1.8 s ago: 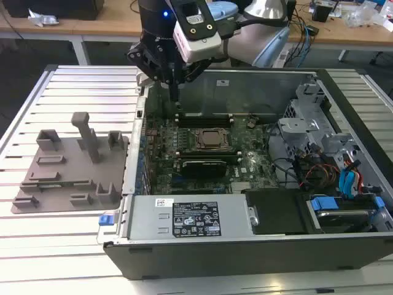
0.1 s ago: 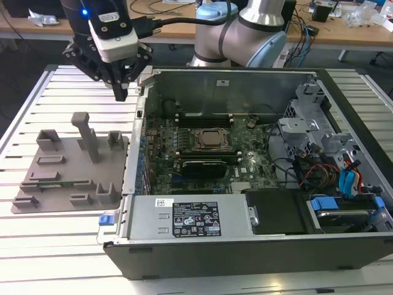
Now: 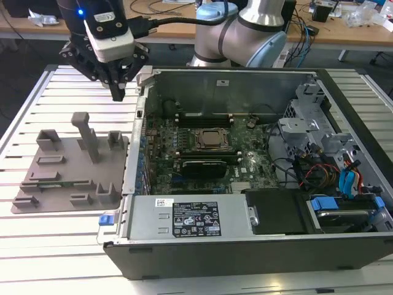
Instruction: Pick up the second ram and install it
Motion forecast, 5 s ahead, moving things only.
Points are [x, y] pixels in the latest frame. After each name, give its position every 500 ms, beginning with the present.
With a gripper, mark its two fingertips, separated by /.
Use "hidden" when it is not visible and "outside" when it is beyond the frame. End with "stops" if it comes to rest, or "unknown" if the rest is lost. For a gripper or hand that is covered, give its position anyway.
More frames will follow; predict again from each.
robot gripper: [116, 100]/[120, 100] [105, 100]/[109, 100] [94, 100]/[98, 100] [83, 100]/[87, 100] [72, 100]/[76, 100] [59, 100]/[64, 100] [46, 101]/[51, 100] [35, 101]/[40, 100] [28, 101]/[33, 100] [21, 101]/[25, 100] [11, 101]/[16, 101]

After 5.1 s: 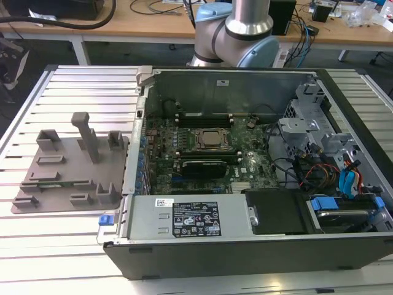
robot gripper: [9, 101]/[14, 101] [5, 102]/[8, 102] [1, 103]/[2, 102] [0, 106]/[0, 105] [0, 110]/[2, 109] [1, 113]/[5, 112] [4, 114]/[9, 113] [7, 117]/[12, 116] [10, 120]/[15, 119] [12, 123]/[17, 122] [12, 123]/[17, 122]

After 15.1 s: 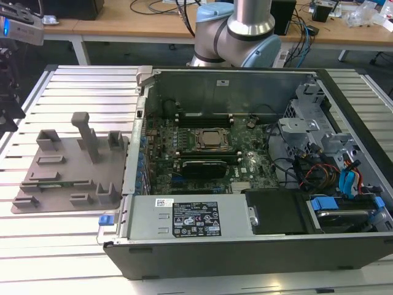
robot gripper: [14, 130]/[22, 116] [18, 135]/[25, 121] [23, 140]/[31, 127] [28, 144]/[36, 131] [32, 147]/[39, 134] [35, 151]/[42, 138] [38, 155]/[45, 143] [41, 161]/[47, 148] [44, 166]/[50, 153] [47, 171]/[53, 158] [50, 175]/[55, 163]

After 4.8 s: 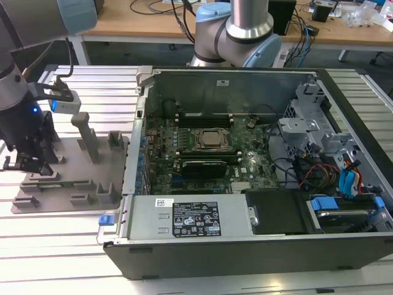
green RAM stick: [56, 185] [56, 185] [56, 185] [56, 185] [56, 185] [56, 185] [55, 183] [52, 178] [45, 167] [35, 151] [25, 135]
robot gripper: [49, 174]/[55, 162] [51, 177]/[56, 166] [54, 180]/[57, 171] [56, 182]/[58, 175] [58, 185]/[60, 180] [59, 186]/[60, 182] [58, 184]/[59, 180] [54, 180]/[56, 175] [46, 169]/[47, 164] [35, 153]/[37, 149] [24, 138]/[26, 134]

